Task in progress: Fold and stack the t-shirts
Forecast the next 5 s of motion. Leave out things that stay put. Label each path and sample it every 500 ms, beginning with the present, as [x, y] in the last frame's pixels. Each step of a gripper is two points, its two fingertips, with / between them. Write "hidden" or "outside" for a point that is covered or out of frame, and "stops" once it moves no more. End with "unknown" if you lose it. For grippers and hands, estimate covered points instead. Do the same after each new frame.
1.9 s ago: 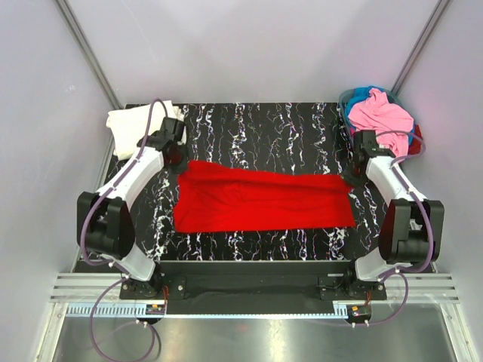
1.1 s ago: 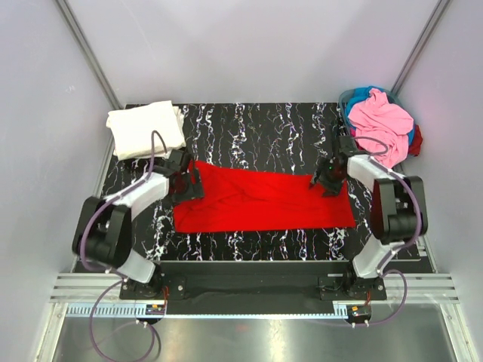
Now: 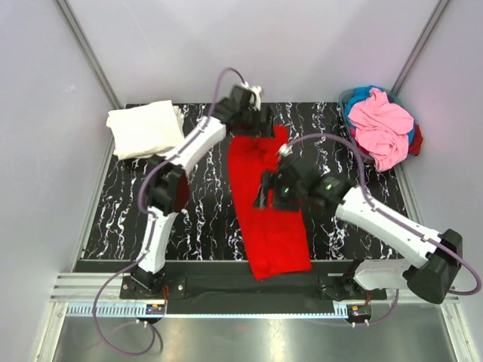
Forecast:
red t-shirt: [267, 201] [266, 198] [266, 198] [266, 197] [259, 188] [258, 186] [258, 186] [258, 187] stops
left gripper: [270, 136]/[256, 137] [231, 155]/[217, 156] [242, 217]/[232, 219] [252, 238]/[248, 241] [233, 222]/[230, 226] [239, 225]/[231, 228] [239, 234]/[230, 236] [240, 242]/[230, 245] [227, 249]/[219, 252] [225, 250]/[217, 253] [232, 250]/[223, 253]
right gripper: [257, 206]/[276, 209] [277, 156]/[292, 158] [279, 141]/[290, 145] [283, 143]/[288, 146] [287, 136]/[292, 139] [289, 137]/[301, 144] [268, 202]/[284, 204] [255, 239]/[271, 240] [244, 245]/[258, 245] [244, 245]/[253, 246] [266, 244]/[272, 246]

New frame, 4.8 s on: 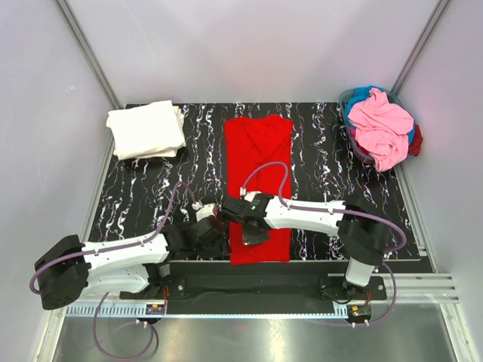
left gripper: [226, 250]/[218, 253] [238, 249]/[229, 252] [244, 248]/[234, 251] [245, 248]/[235, 251] [243, 254]/[232, 257] [241, 259]/[231, 262] [241, 261]/[231, 264] [239, 263]/[233, 266] [240, 263]/[235, 266] [238, 262]/[235, 264] [238, 249]/[235, 252]
right gripper: [246, 244]/[253, 244] [289, 245]/[294, 248] [305, 247]/[311, 252] [286, 254]/[295, 257] [278, 255]/[291, 259] [292, 255]/[306, 261] [296, 255]/[308, 262] [296, 256]/[302, 261] [296, 256]/[301, 260] [298, 256]/[302, 260] [299, 245]/[303, 249]

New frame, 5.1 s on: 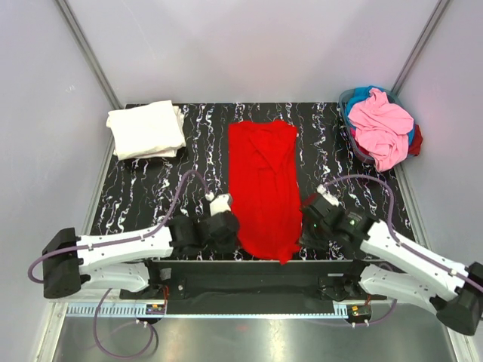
red t-shirt: [264, 189] [263, 171] [263, 169] stops
left gripper: [239, 244]/[235, 247] [232, 202]/[229, 205] [234, 184]/[231, 187] [236, 171]/[229, 174] [227, 151]/[210, 154] [240, 175]/[226, 177] [245, 166]/[230, 167] [224, 174]/[208, 177] [223, 210]/[210, 216] [230, 211]/[220, 217] [237, 207]/[225, 216]
right gripper: [300, 241]/[303, 245] [296, 190]/[300, 193] [294, 174]/[298, 178] [294, 161]/[300, 166] [304, 136]/[317, 148] [293, 172]/[307, 172] [288, 163]/[301, 164] [296, 164]/[313, 172] [294, 203]/[308, 212] [296, 207]/[306, 211] [296, 207]/[305, 211]

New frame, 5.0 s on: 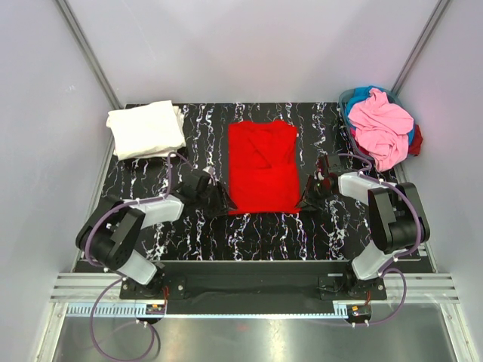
red t-shirt: [263, 167] [264, 170] [265, 188] [267, 189] [268, 186] [265, 177] [264, 176] [264, 176] [266, 180] [261, 175] [235, 156]
left gripper: [237, 207]/[225, 216] [233, 214]/[230, 217] [234, 224]/[232, 227] [232, 217]/[230, 221] [231, 192]/[228, 195] [230, 155]/[227, 158] [229, 148]/[213, 153] [232, 163]/[218, 168] [241, 167]/[231, 170] [238, 160]/[231, 161] [218, 137]/[212, 138]
right gripper: [296, 207]/[305, 211] [298, 209]/[302, 212] [303, 222]/[307, 225] [307, 216]/[311, 220] [306, 190]/[310, 193] [298, 154]/[303, 158] [299, 145]/[313, 150] [292, 166]/[307, 176] [290, 190]/[303, 202] [289, 195]/[304, 210] [289, 194]/[306, 210]

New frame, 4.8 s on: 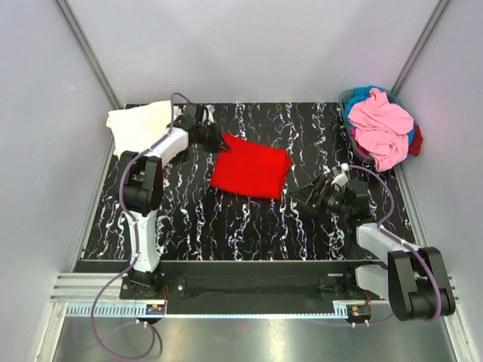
red t-shirt: [251, 167] [217, 143] [186, 126] [161, 119] [157, 117] [154, 118] [150, 120] [147, 122] stops
left gripper: [230, 149]/[224, 151] [203, 122]/[197, 124] [175, 102]/[170, 105] [144, 95]/[140, 98] [140, 92]/[136, 95] [133, 95]/[128, 98] [125, 98]/[121, 101] [119, 105]/[115, 109] [118, 110]/[108, 119] [120, 106]/[107, 116] [129, 109]/[114, 121]

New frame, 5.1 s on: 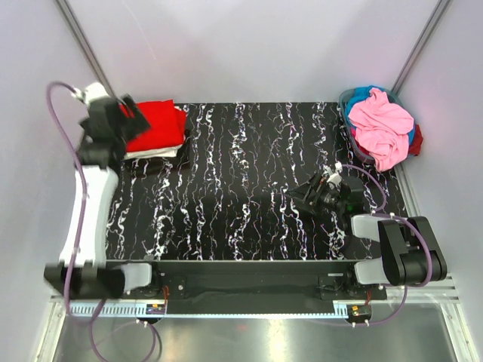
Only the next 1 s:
left gripper: [146, 125]/[130, 137] [169, 169]/[153, 177] [184, 198]/[169, 203]

